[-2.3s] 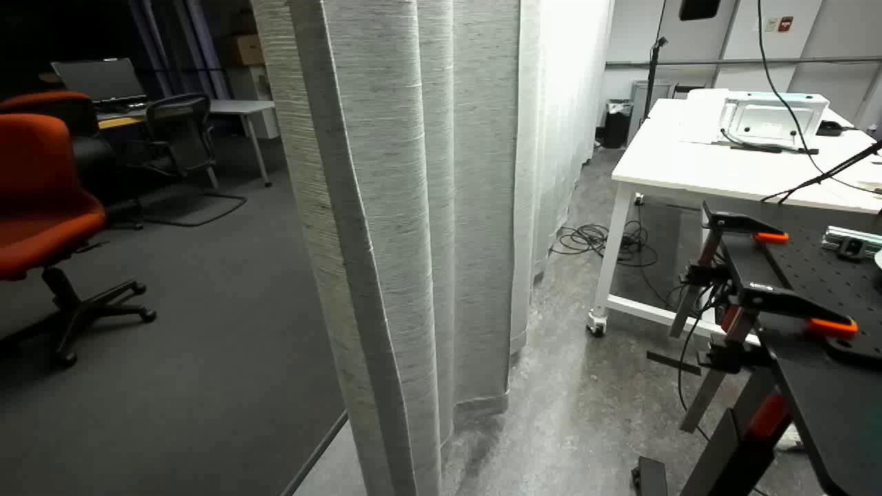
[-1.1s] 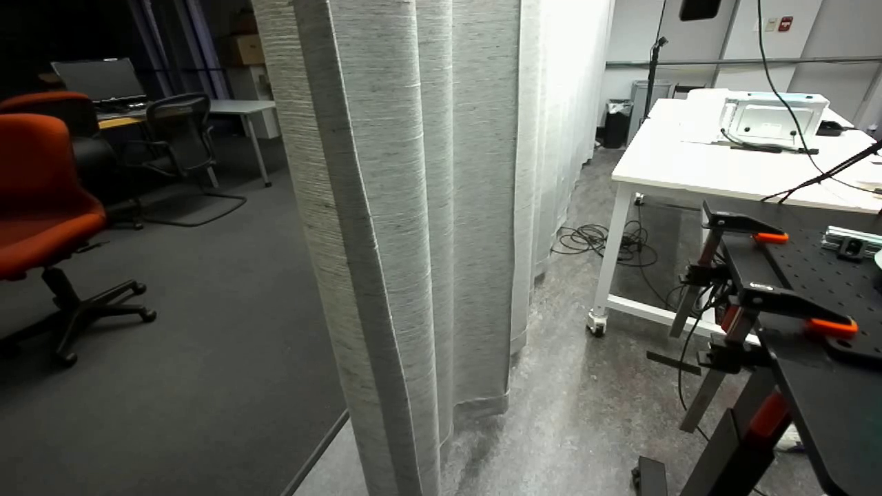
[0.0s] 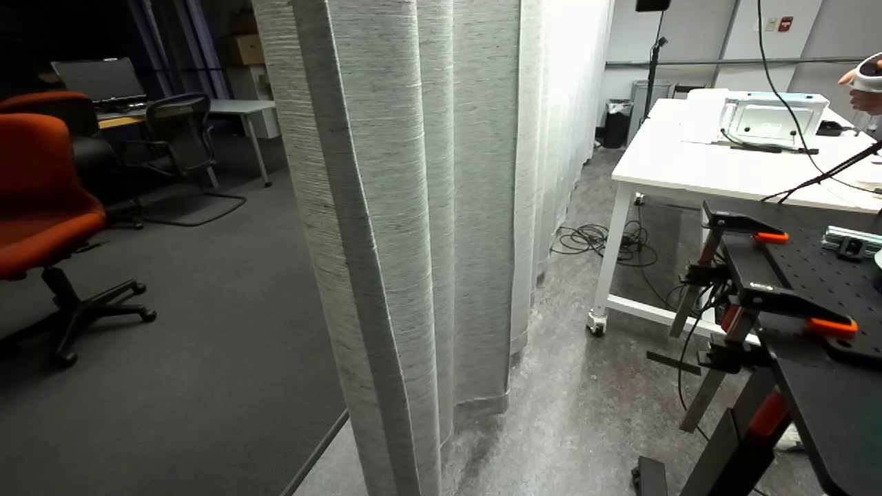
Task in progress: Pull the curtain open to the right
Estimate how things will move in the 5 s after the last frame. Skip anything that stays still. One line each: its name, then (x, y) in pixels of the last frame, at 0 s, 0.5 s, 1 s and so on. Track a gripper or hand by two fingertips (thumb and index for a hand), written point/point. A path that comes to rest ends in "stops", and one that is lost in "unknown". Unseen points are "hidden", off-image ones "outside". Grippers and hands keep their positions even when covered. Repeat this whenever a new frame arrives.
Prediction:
light grey fabric curtain: (430, 190) (430, 190) (430, 190) (430, 190) (430, 190) (422, 191) (420, 192) (427, 191) (437, 191) (441, 192) (450, 192)
human hand: (868, 70)/(839, 81) outside outside (879, 72)/(853, 77) (880, 72)/(863, 75) (881, 86)/(873, 90) (881, 79)/(869, 81) (877, 70)/(858, 72) (872, 68)/(848, 72) (856, 67)/(830, 74) (827, 68)/(799, 76)

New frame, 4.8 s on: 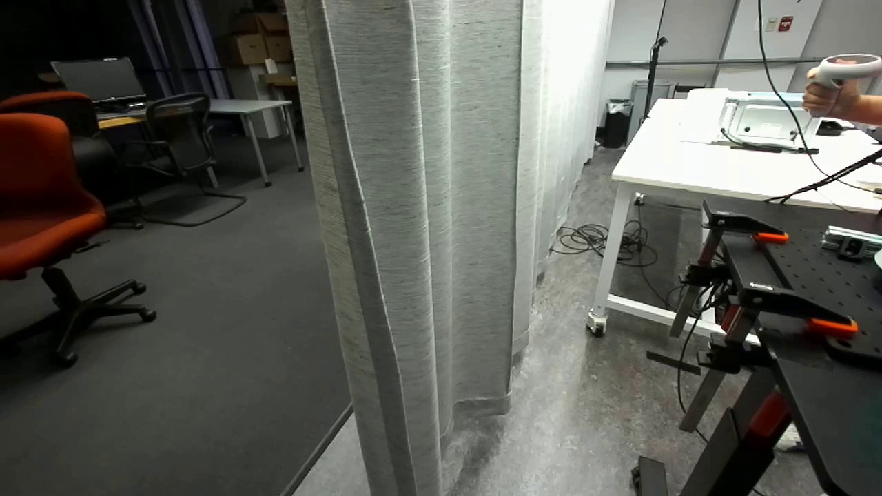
light grey fabric curtain: (441, 192) (464, 193) (474, 186) (483, 179) (498, 182) (512, 184) (526, 186) (530, 185) (531, 187) (518, 186) (495, 185)
black robot gripper: outside (419, 26)/(426, 25) (435, 23)/(442, 21) (451, 19)/(458, 18) outside outside outside outside outside outside (471, 23)/(479, 20)
human hand: (836, 69)/(808, 77) (812, 68)/(787, 73) (841, 66)/(821, 74) (872, 65)/(857, 74) outside outside outside outside outside (863, 58)/(840, 63) (862, 63)/(838, 70)

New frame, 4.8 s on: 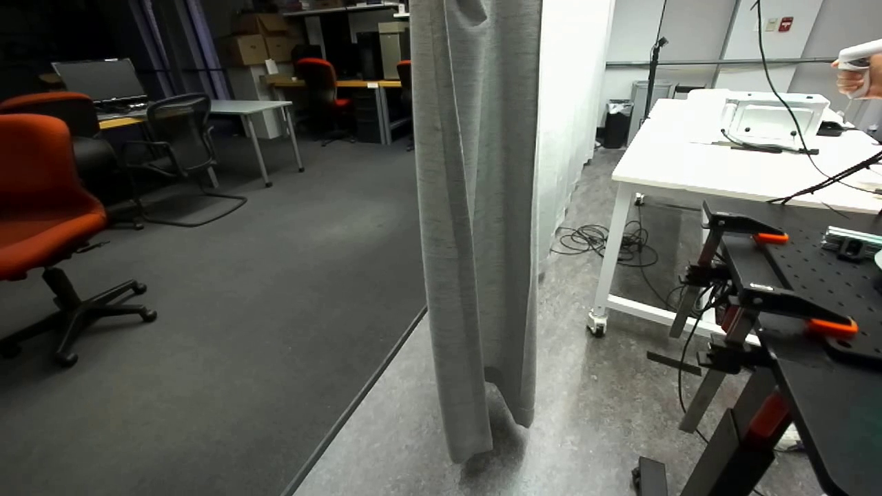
light grey fabric curtain: (504, 183) (481, 187) (476, 187) (489, 179) (492, 180) (488, 184) (485, 189) (483, 187) stops
black robot gripper: (474, 22)/(482, 19) (467, 24)/(475, 21) (476, 52)/(496, 47) (481, 78)/(520, 62) (462, 67)/(509, 50) (435, 42)/(483, 29) (407, 16)/(456, 7) outside outside outside outside
human hand: (857, 58)/(834, 65) (869, 70)/(844, 78) (872, 77)/(846, 86) (878, 77)/(862, 83) (877, 76)/(863, 83) (872, 77)/(853, 87) (867, 78)/(843, 90) (848, 73)/(823, 87) (824, 66)/(799, 82) (800, 59)/(775, 77) (807, 57)/(783, 73)

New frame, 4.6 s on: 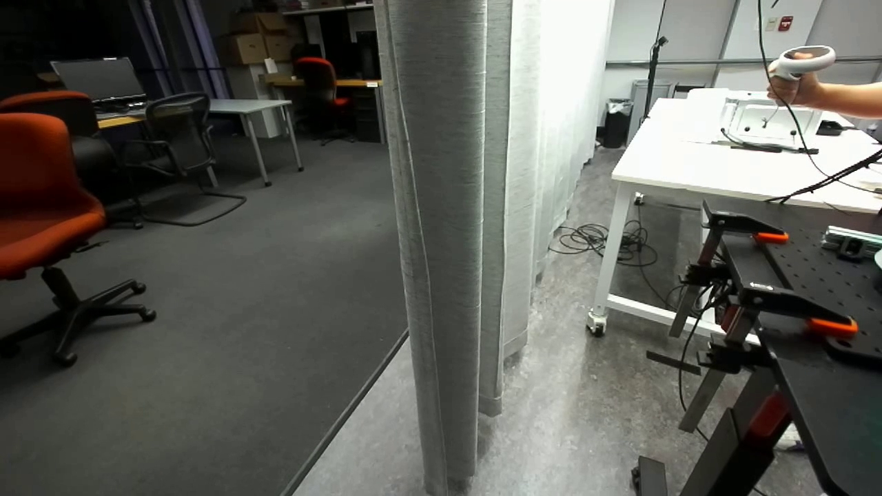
light grey fabric curtain: (482, 179) (486, 181) (490, 184) (495, 185) (510, 176) (522, 190) (534, 198) (549, 192) (564, 187) stops
human hand: (795, 58)/(770, 76) (810, 57)/(786, 72) (824, 56)/(802, 68) (841, 55)/(821, 65) (868, 56)/(852, 69) outside outside outside outside outside (870, 56)/(849, 62)

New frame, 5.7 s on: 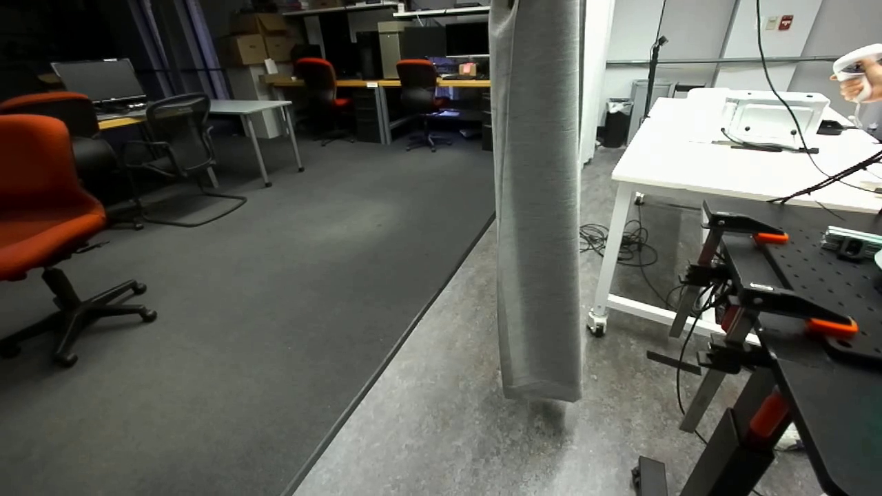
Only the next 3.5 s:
light grey fabric curtain: (543, 183) (513, 169) (477, 180) (480, 183) (483, 185) (496, 184) (506, 181) (504, 179)
black robot gripper: (509, 7)/(515, 4) (478, 24)/(486, 21) (499, 95)/(524, 88) (487, 75)/(522, 64) (476, 55)/(520, 40) (491, 41)/(537, 23) (531, 43)/(573, 23) (553, 47)/(593, 26)

